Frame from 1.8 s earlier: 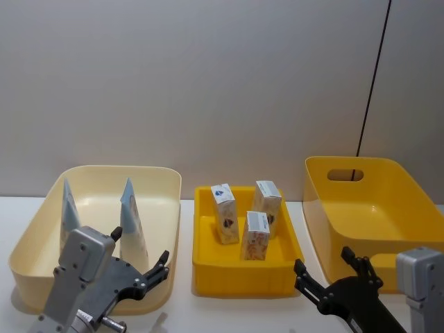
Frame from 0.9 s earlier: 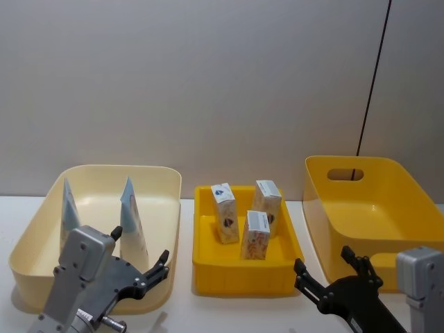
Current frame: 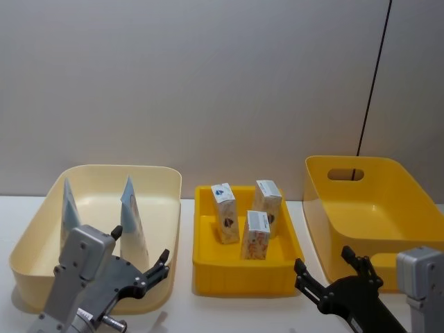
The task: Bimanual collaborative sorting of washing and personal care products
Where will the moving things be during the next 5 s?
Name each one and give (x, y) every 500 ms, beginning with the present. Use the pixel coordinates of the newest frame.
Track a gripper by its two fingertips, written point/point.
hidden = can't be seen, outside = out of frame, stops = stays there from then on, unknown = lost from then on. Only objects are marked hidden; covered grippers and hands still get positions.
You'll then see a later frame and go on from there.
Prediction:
blue and white cleanser tube: (133, 232) (133, 232) (133, 232) (133, 232) (134, 231) (135, 229) (138, 220) (151, 194) (178, 183) (216, 193) (235, 203)
robot's left gripper: (121, 227)/(165, 250) (114, 218)/(159, 239) (102, 210)/(146, 227) (107, 205)/(149, 220) (119, 202)/(154, 214) (130, 205)/(146, 210) (135, 196)/(144, 200) (147, 168)/(157, 173) (175, 156)/(183, 162) (218, 169)/(226, 175) (238, 179)/(245, 185)

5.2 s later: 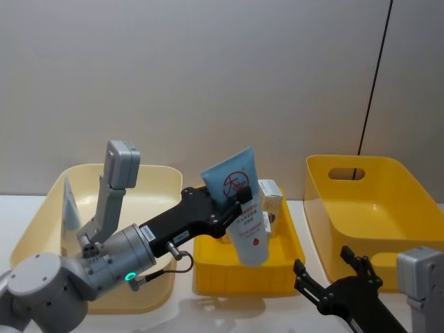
blue and white cleanser tube: (241, 205) (243, 207) (245, 208) (245, 208) (245, 208) (243, 208) (275, 198) (335, 170) (379, 158) (420, 148) (402, 160)
robot's left gripper: (242, 181)/(249, 187) (245, 183)/(252, 189) (246, 183)/(253, 190) (247, 184)/(254, 190) (247, 183)/(254, 190) (245, 180)/(259, 192) (238, 174)/(266, 199) stops
robot's right gripper: (297, 263)/(343, 249) (272, 268)/(316, 246) (249, 258)/(293, 234) (233, 245)/(277, 222) (231, 236)/(262, 220) (231, 233)/(258, 219) (263, 221)/(288, 211) (320, 191)/(345, 184) (385, 161)/(413, 157) (405, 168)/(433, 166) (389, 182)/(415, 180)

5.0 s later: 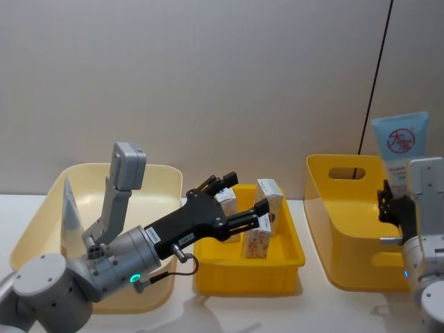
blue and white cleanser tube: (402, 160) (393, 176) (389, 220) (389, 221) (388, 222) (388, 222) (389, 224) (389, 225) (390, 224) stops
robot's right gripper: (389, 182)/(415, 180) (377, 196)/(408, 192) (366, 201)/(414, 196) (366, 202)/(413, 197) (367, 203)/(411, 197) (367, 203)/(411, 198) (365, 203)/(413, 197) (365, 203)/(413, 198) (366, 199)/(414, 193) (365, 190)/(413, 184) (365, 184)/(413, 178)

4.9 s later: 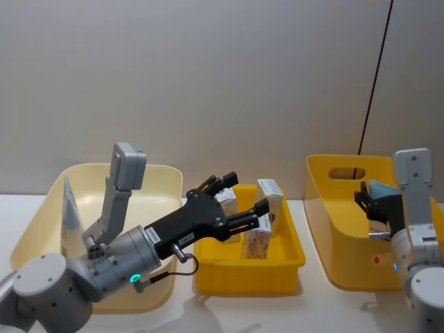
robot's left gripper: (237, 174)/(267, 200) (237, 174)/(267, 200) (237, 174)/(267, 200) (236, 174)/(267, 200) (217, 189)/(250, 214) (189, 205)/(226, 229) (157, 218)/(198, 242) (126, 226)/(170, 250) (120, 227)/(165, 251) stops
robot's right gripper: (365, 185)/(413, 179) (365, 180)/(414, 174) (371, 167)/(422, 161) (373, 157)/(425, 152) (358, 173)/(409, 167) (325, 218)/(373, 208) (300, 260)/(346, 246) (299, 262)/(345, 248) (294, 260)/(340, 246) (278, 245)/(322, 232) (256, 227)/(299, 217)

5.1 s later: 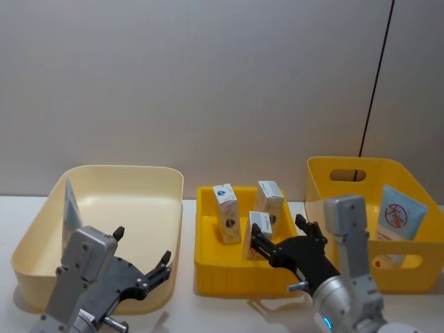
small carton with pink floral print: (256, 236) (256, 236) (256, 236) (253, 235) (254, 224) (261, 199) (303, 176) (354, 154) (372, 157) (368, 177) (364, 197)
robot's right gripper: (254, 227)/(297, 216) (240, 223)/(281, 215) (232, 224)/(272, 217) (236, 223)/(262, 219) (240, 220)/(258, 216) (247, 191)/(266, 186) (280, 140)/(301, 136) (350, 123)/(373, 120) (368, 141)/(391, 138) (359, 156)/(381, 153) (354, 178)/(376, 176)

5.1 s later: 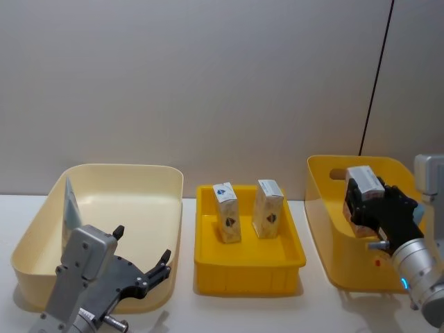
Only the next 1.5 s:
small carton with pink floral print: (363, 200) (350, 229) (345, 227) (345, 227)
robot's right gripper: (352, 182)/(374, 180) (343, 191)/(376, 187) (335, 195)/(381, 190) (321, 183)/(367, 175)

